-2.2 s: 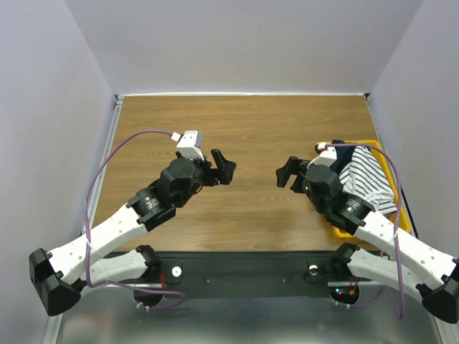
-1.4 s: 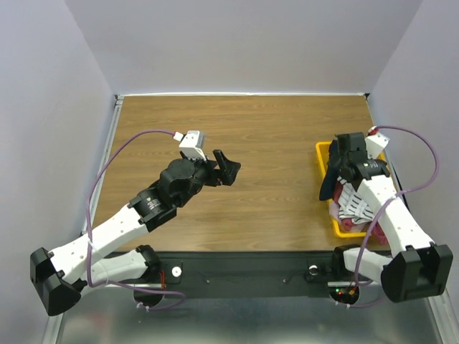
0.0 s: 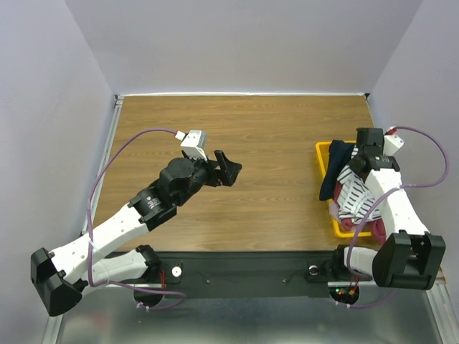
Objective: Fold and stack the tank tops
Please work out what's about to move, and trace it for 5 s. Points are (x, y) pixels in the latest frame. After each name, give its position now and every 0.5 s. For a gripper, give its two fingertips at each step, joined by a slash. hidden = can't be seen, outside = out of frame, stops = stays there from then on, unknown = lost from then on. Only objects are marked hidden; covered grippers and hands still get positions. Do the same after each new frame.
black and white striped tank top: (363, 182) (352, 163) (301, 167) (251, 170) (240, 171) (240, 170) (242, 164) (228, 165) (224, 166) stops
robot's left gripper: (218, 162)/(241, 165) (212, 158)/(235, 160) (197, 153)/(219, 149) (214, 183)/(231, 180) (211, 192)/(228, 185) (211, 182)/(216, 180) (198, 158)/(198, 158) (186, 122)/(201, 113) (202, 184)/(208, 180) (213, 206)/(221, 201) (217, 209)/(223, 205)
robot's right gripper: (360, 168)/(360, 168) (337, 100)/(337, 100) (233, 125)/(250, 127) (285, 183)/(295, 185) (284, 201)/(295, 203) (283, 201)/(293, 203) (277, 202)/(277, 202) (221, 197)/(231, 197) (239, 179)/(252, 179) (258, 189)/(270, 190) (261, 192)/(273, 193)

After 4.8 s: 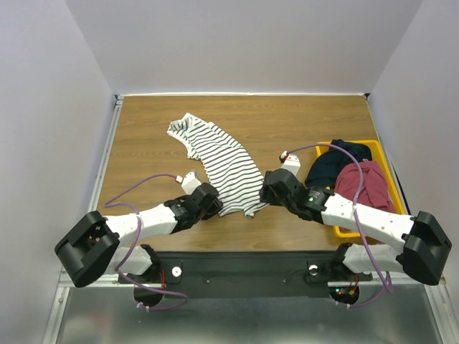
black and white striped tank top: (224, 166) (224, 166) (224, 166) (224, 166) (222, 158) (220, 156) (219, 154) (219, 154) (220, 155) (221, 158) (232, 164)
robot's left gripper: (215, 208)/(222, 204) (216, 211)/(222, 207) (216, 213)/(222, 209) (221, 211)/(221, 211) (234, 162)/(234, 162) (235, 124)/(235, 124) (225, 118)/(225, 118) (222, 116)/(222, 116) (220, 115)/(220, 115) (208, 117)/(208, 117) (187, 110)/(187, 110)
robot's right gripper: (260, 192)/(272, 193) (261, 192)/(273, 193) (261, 192)/(273, 193) (262, 194)/(274, 196) (265, 199)/(276, 200) (258, 199)/(273, 201) (252, 205)/(265, 206) (249, 208)/(259, 209) (247, 208)/(250, 208) (262, 177)/(262, 177) (291, 126)/(291, 126)

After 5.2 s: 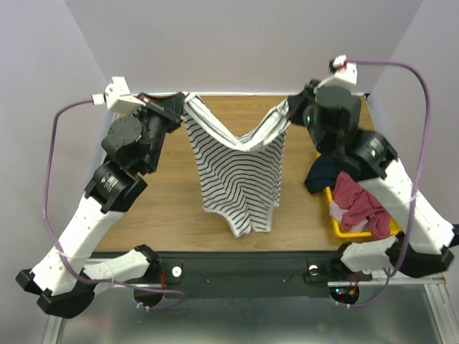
black and white striped tank top: (237, 168) (227, 98) (238, 130) (249, 161) (252, 169) (254, 177) (254, 173) (247, 164) (240, 165) stops
robot's left gripper: (181, 93)/(181, 93) (183, 8)/(183, 8) (167, 45)/(167, 45) (187, 197)/(189, 194) (181, 168)/(188, 161) (226, 137)/(234, 134) (229, 139)/(237, 136) (194, 146)/(199, 140) (193, 139)/(202, 131) (176, 117)/(184, 111) (184, 128)/(192, 123)
robot's right gripper: (291, 95)/(291, 95) (289, 45)/(289, 45) (299, 51)/(299, 51) (287, 183)/(297, 188) (291, 174)/(304, 180) (286, 141)/(298, 146) (280, 130)/(290, 135) (246, 118)/(259, 121) (247, 110)/(264, 113) (195, 170)/(205, 167) (185, 203)/(193, 200)

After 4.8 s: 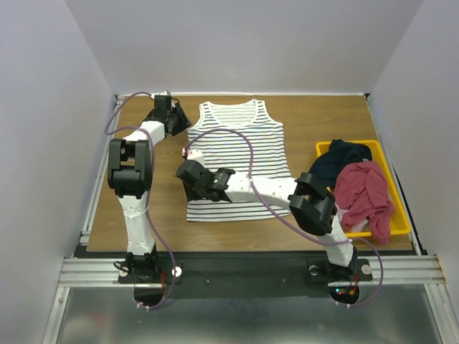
black and white striped tank top: (240, 165) (240, 165) (240, 165) (242, 166) (244, 167) (245, 167) (245, 167) (242, 168) (233, 173) (231, 175) (235, 175)
robot's left gripper: (183, 129)/(191, 124) (184, 128)/(192, 123) (184, 128)/(192, 123) (184, 128)/(192, 123) (184, 143)/(191, 138) (184, 142)/(189, 138) (184, 145)/(190, 141) (186, 144)/(187, 143) (178, 142)/(178, 142) (179, 135)/(179, 135) (195, 126)/(195, 126)
robot's right gripper: (188, 193)/(197, 190) (187, 214)/(195, 210) (182, 213)/(189, 210) (188, 214)/(188, 214) (205, 223)/(205, 223) (203, 224)/(203, 224) (203, 224)/(203, 224) (203, 223)/(203, 223) (187, 229)/(187, 229) (191, 229)/(191, 229) (203, 223)/(203, 223)

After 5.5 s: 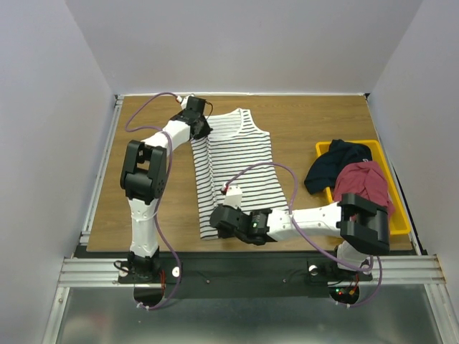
robot's left gripper: (206, 133)/(207, 133) (212, 133)/(213, 132) (213, 135)/(218, 133) (212, 130)/(221, 126) (242, 165)/(247, 164) (262, 196)/(268, 195) (261, 208)/(265, 209) (259, 219)/(262, 219) (254, 225)/(258, 225) (241, 230)/(245, 231) (269, 223)/(279, 226)
robot's right gripper: (218, 226)/(218, 226) (228, 225)/(228, 225) (230, 227)/(235, 227) (238, 206)/(246, 206) (277, 142)/(283, 144) (271, 133)/(277, 135) (267, 136)/(272, 137) (277, 141)/(277, 141) (283, 147)/(284, 147) (276, 143)/(279, 144) (275, 147)/(280, 148)

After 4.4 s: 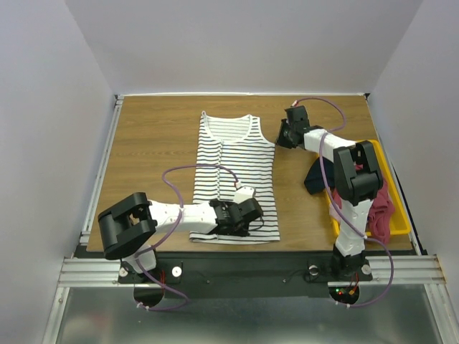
robot's left gripper: (242, 230)/(246, 231) (267, 223)/(276, 225) (276, 232)/(287, 236) (277, 236)/(284, 239) (276, 237)/(276, 237) (275, 235)/(276, 235) (276, 235)/(276, 235) (276, 236)/(276, 236) (276, 236)/(276, 236) (278, 236)/(278, 236) (283, 235)/(283, 235)

